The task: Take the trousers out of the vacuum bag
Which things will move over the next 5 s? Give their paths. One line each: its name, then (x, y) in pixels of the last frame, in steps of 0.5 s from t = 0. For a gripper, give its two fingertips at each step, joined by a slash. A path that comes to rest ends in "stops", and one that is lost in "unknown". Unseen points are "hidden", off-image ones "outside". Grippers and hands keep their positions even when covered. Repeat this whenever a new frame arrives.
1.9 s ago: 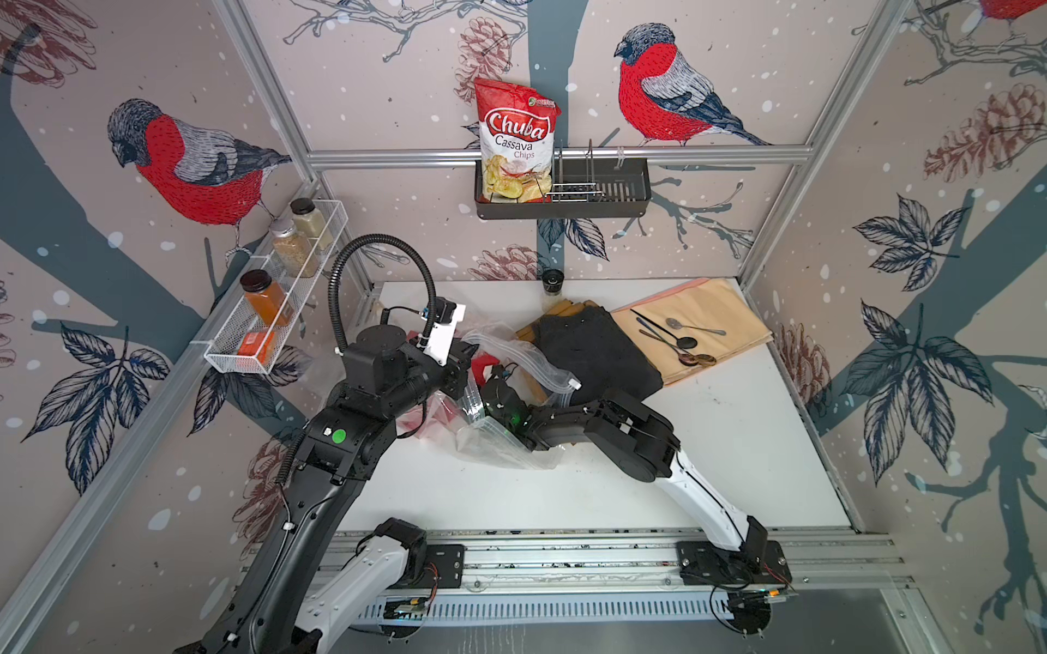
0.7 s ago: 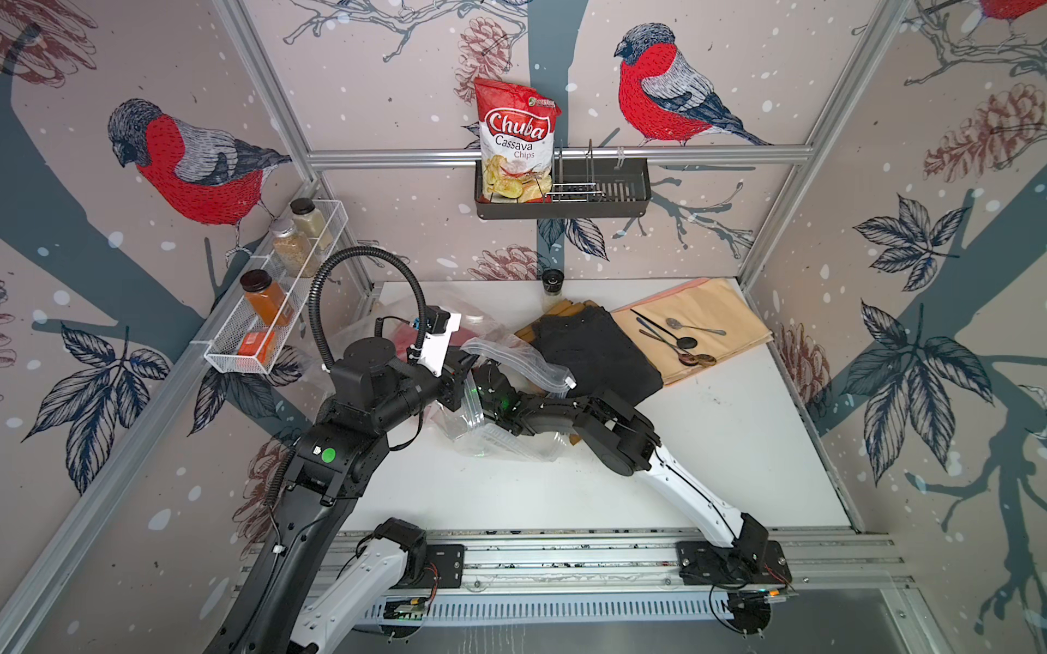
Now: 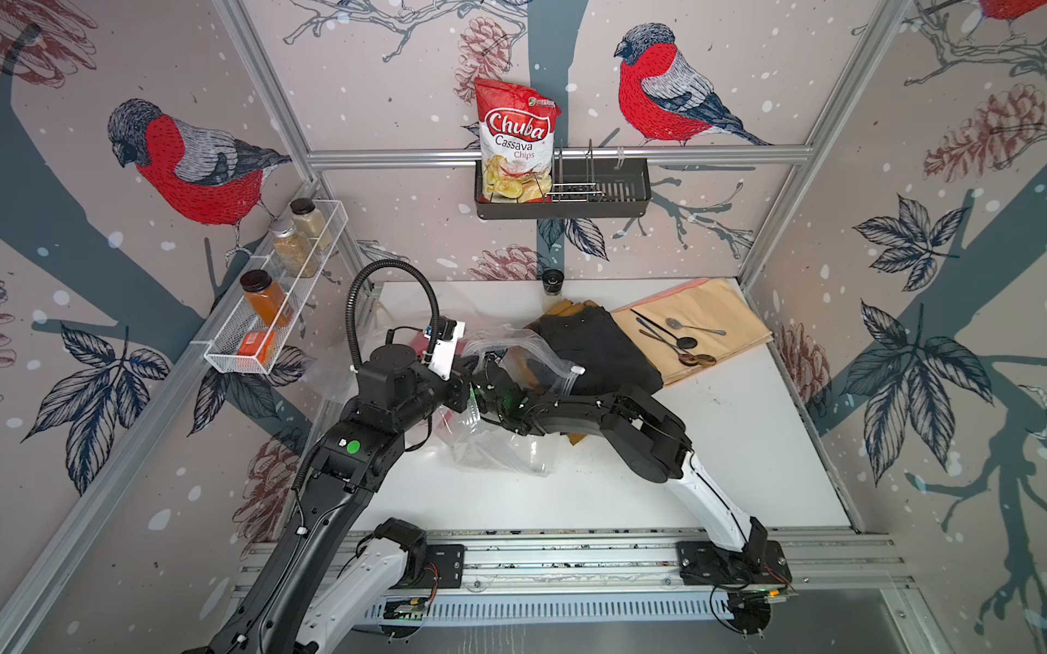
red trousers: (456, 384) (468, 391) (481, 401) (491, 400) (509, 396) (532, 347) (556, 298) (576, 272) (578, 279) (580, 304) (587, 332)
robot's left gripper: (476, 357)/(477, 358) (465, 357)/(467, 358) (465, 360)/(467, 360) (464, 361)/(465, 361) (458, 367)/(460, 367) (448, 371)/(450, 371) (450, 378)/(451, 378) (454, 369)/(456, 369) (413, 349)/(415, 349) stops
robot's right gripper: (448, 380)/(450, 381) (462, 373)/(465, 373) (476, 384)/(480, 384) (481, 385)/(485, 385) (515, 369)/(518, 368) (545, 311)/(547, 310) (575, 266)/(577, 266) (588, 250)/(590, 251) (583, 251)/(585, 252) (578, 297)/(580, 298) (598, 335)/(600, 337)

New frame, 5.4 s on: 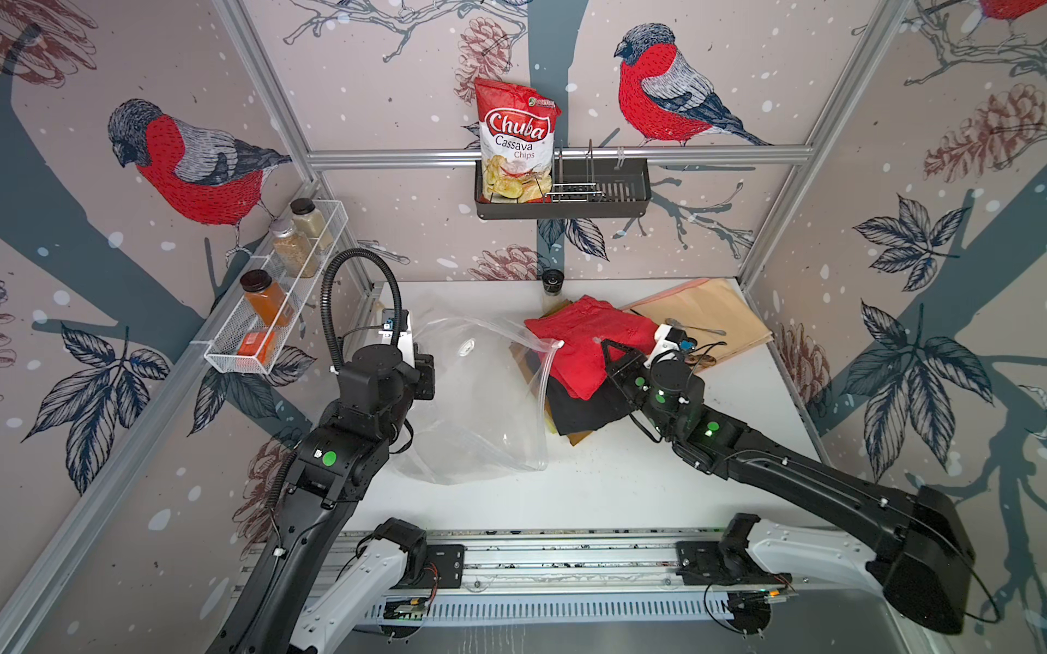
red trousers: (592, 343) (595, 361) stops
clear plastic vacuum bag: (468, 396) (469, 396) (473, 394) (474, 391) (472, 384) (465, 371) (467, 384) (469, 392) stops
robot's left gripper: (413, 346)/(415, 347) (419, 348)/(421, 348) (424, 347)/(426, 347) (438, 347)/(440, 348) (439, 341)/(441, 341) (411, 326)/(413, 326) (427, 353)/(429, 353) (424, 367)/(442, 360) (430, 343)/(469, 340) (399, 318)/(445, 311) (376, 330)/(418, 319)
robot's right gripper: (604, 343)/(605, 345) (608, 387)/(609, 390) (610, 390)/(621, 408) (614, 403)/(636, 415) (631, 377)/(660, 385) (611, 365)/(641, 367) (607, 356)/(637, 359) (618, 349)/(648, 351) (620, 346)/(648, 349) (633, 322)/(664, 325) (658, 312)/(694, 317)

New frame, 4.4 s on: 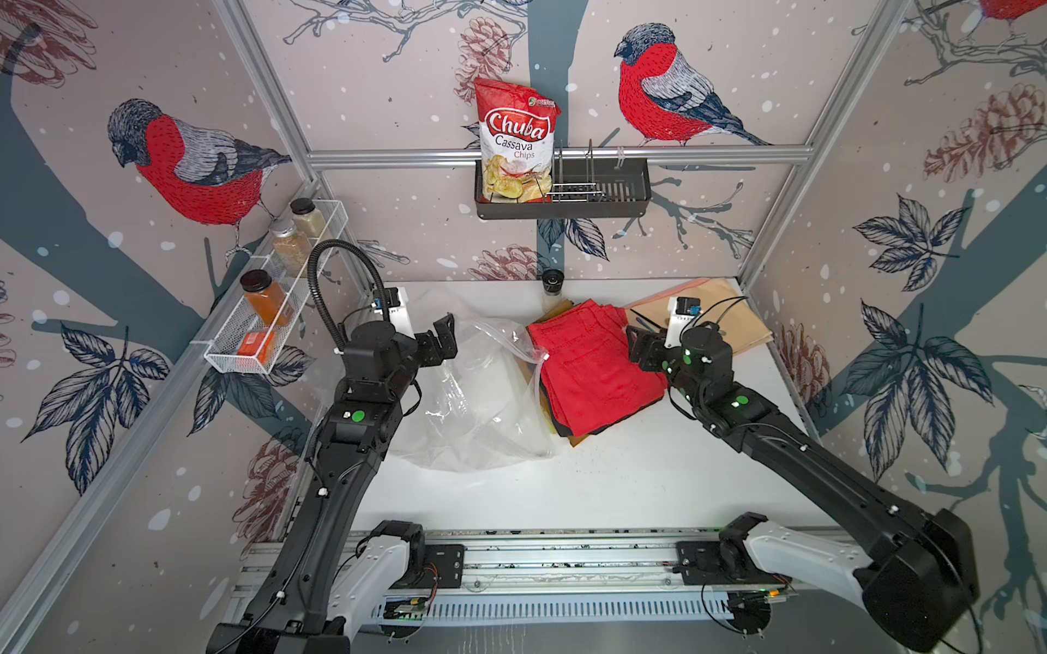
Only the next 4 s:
robot's left gripper: (407, 323)/(451, 317) (386, 321)/(429, 313) (382, 343)/(420, 332) (398, 363)/(435, 356) (402, 370)/(440, 366) stops
robot's right gripper: (629, 328)/(659, 330) (651, 312)/(687, 316) (664, 320)/(701, 326) (676, 344)/(715, 351) (696, 358)/(735, 367) (695, 368)/(735, 376) (695, 360)/(734, 368) stops

